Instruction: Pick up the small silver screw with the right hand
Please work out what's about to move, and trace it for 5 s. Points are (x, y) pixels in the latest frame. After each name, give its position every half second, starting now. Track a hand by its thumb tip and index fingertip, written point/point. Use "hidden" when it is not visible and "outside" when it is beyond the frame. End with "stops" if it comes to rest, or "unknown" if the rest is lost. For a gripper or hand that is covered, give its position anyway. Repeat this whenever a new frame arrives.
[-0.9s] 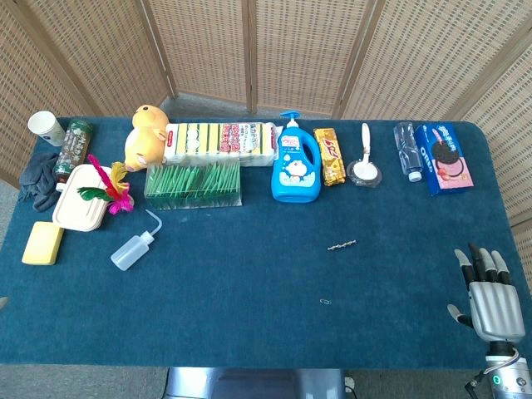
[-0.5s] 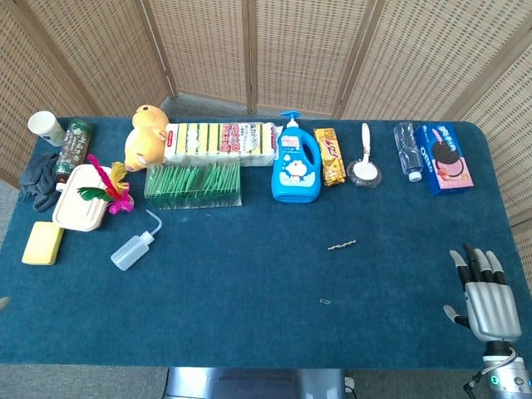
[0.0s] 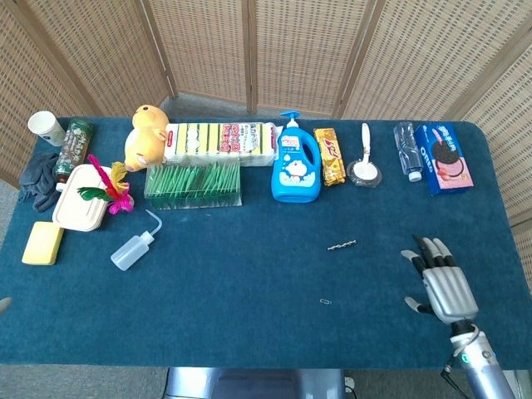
right hand: (406, 298)/(402, 253) (373, 271)/(367, 247) (347, 259)/(338, 237) (337, 254)/(328, 235) (336, 254)/(329, 239) (336, 254)/(330, 242) (334, 253)/(329, 242) (332, 253)/(328, 243) (330, 251)/(329, 246) stops

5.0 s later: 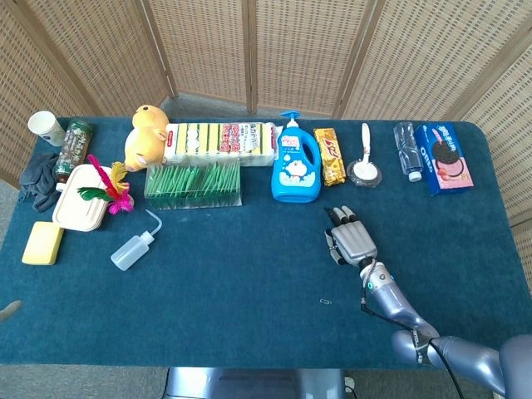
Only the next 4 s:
small silver screw: (343, 245) (341, 245) (336, 251) (316, 278) (293, 300) (289, 298) (295, 298) (307, 294) (323, 289)
right hand: (331, 250)/(332, 247) (329, 251)/(328, 247) (324, 256)/(323, 253) (307, 284)/(306, 280) (288, 303)/(286, 298) (286, 298)/(285, 294) (294, 298)/(293, 294) (306, 292)/(306, 288) (321, 286)/(320, 281)
left hand: (21, 302)/(0, 234) (21, 302)/(0, 234) (23, 303)/(0, 234) (27, 305)/(8, 236) (28, 304)/(10, 235) (28, 304)/(10, 235) (30, 306)/(12, 236) (31, 307)/(13, 238) (28, 310)/(11, 241)

